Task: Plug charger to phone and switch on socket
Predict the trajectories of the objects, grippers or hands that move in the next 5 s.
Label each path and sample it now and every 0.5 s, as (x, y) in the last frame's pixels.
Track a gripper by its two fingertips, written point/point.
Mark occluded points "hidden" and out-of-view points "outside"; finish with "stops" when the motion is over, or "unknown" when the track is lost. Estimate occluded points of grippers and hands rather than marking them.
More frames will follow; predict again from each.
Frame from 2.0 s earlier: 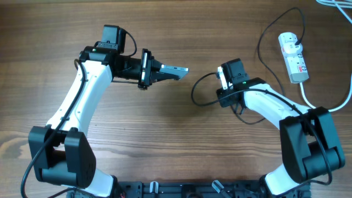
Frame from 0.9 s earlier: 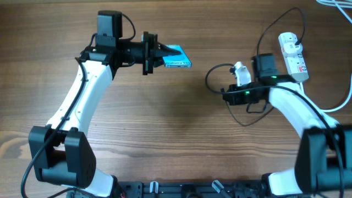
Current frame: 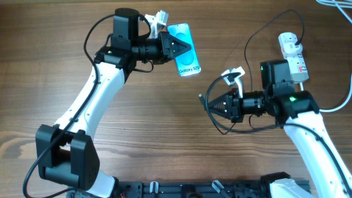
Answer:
blue Galaxy S25 phone: (184, 50) (191, 52) (197, 54) stops
robot's left gripper: (190, 48)/(190, 48) (195, 50)/(195, 50) (203, 53)/(203, 53) (201, 53)/(202, 52) (201, 52)/(201, 52) (201, 53)/(201, 52) (201, 53)/(201, 52) (201, 53)/(202, 52) (203, 53)/(203, 52) stops
robot's right gripper: (206, 107)/(206, 107) (205, 101)/(205, 101) (207, 95)/(207, 95) (202, 97)/(202, 97) (205, 95)/(205, 95) stops

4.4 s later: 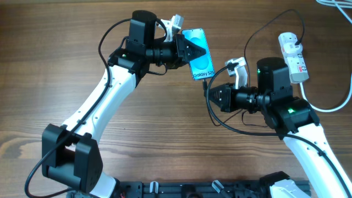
blue Galaxy S25 phone: (199, 54) (199, 54) (199, 54) (199, 55) (199, 55) (200, 58) (204, 60) (204, 61) (203, 59) (204, 62) (207, 66)
robot's left gripper: (204, 53)/(205, 52) (204, 53)/(205, 52) (205, 53)/(205, 53) (206, 54)/(206, 53) (206, 54)/(207, 54) (206, 58)/(207, 57) (208, 59)/(209, 58) (210, 61)/(210, 61) (210, 60)/(211, 59) (210, 60)/(210, 60) (212, 65)/(213, 65)
robot's right gripper: (206, 93)/(206, 93) (206, 93)/(206, 93) (206, 93)/(206, 93) (205, 94)/(206, 93) (205, 93)/(205, 93) (201, 89)/(206, 88) (202, 102)/(208, 101) (205, 100)/(205, 100) (204, 97)/(204, 97) (202, 97)/(204, 96) (194, 100)/(210, 96)

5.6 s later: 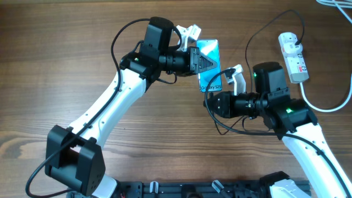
blue Galaxy S25 phone: (209, 65) (208, 64) (209, 67) (212, 65) (213, 66) (214, 67) (215, 66) (220, 73) (228, 84) stops
black charger cable: (251, 74) (251, 74) (251, 74) (250, 76) (250, 76) (249, 76) (249, 76) (254, 77) (260, 79) stops
robot's left gripper: (215, 65)/(215, 65) (215, 64)/(215, 64) (215, 67)/(215, 67) (220, 66)/(220, 66) (222, 68)/(222, 68) (222, 68)/(222, 68) (218, 65)/(225, 64) (184, 60)/(200, 51) (146, 68)/(169, 56) stops
robot's right gripper: (205, 103)/(208, 103) (206, 100)/(207, 100) (203, 92)/(220, 88) (219, 89)/(220, 82) (215, 86)/(215, 86) (215, 78)/(216, 76) (215, 76)/(216, 75) (226, 82)/(227, 82) (230, 91)/(231, 91) (226, 93)/(227, 94) (225, 90)/(226, 90)

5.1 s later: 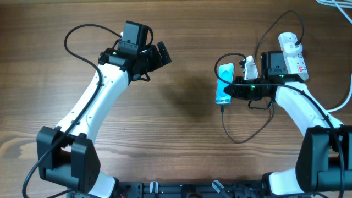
blue Galaxy S25 phone: (225, 84) (220, 84) (216, 86) (214, 88) (212, 90) stops
robot's right gripper: (225, 90)/(226, 90) (219, 92)/(220, 92) (218, 92)/(218, 92) (216, 92)/(219, 93) (215, 94)/(223, 96) (233, 81)/(255, 85) (280, 75)/(306, 86) (328, 55)/outside (326, 52)/(351, 67) (305, 58)/(327, 72) (305, 56)/(325, 70)

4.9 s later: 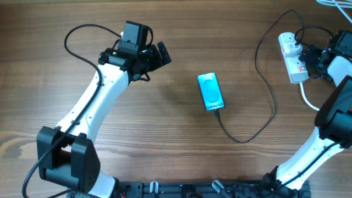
robot's left gripper: (144, 68)/(167, 56) (144, 68)/(167, 56) (144, 68)/(167, 56) (144, 68)/(167, 56) (144, 68)/(167, 56) (144, 68)/(167, 56) (144, 68)/(167, 56) (144, 68)/(167, 56) (144, 68)/(167, 56) (122, 55)/(148, 47) (111, 84)/(132, 75)
robot's right gripper: (305, 56)/(325, 70) (302, 54)/(322, 67) (299, 56)/(320, 68) (300, 56)/(322, 69) (310, 50)/(334, 63) (298, 66)/(322, 74) (301, 60)/(326, 68) stops

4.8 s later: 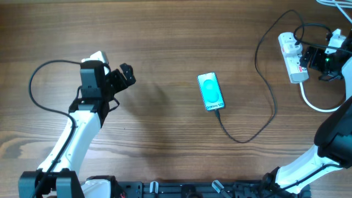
robot's left gripper: (109, 79)/(131, 68) (114, 104)/(134, 96) (112, 113)/(133, 106) (110, 118)/(130, 110) (99, 107)/(124, 105) (95, 104)/(125, 106) stops
robot's right gripper: (301, 59)/(326, 67) (301, 59)/(327, 67) (301, 59)/(326, 67) (301, 59)/(326, 67) (301, 59)/(326, 67) (301, 59)/(326, 67) (301, 59)/(326, 67) (301, 59)/(326, 67) (310, 51)/(337, 59) (300, 55)/(329, 61) (252, 72)/(278, 68)

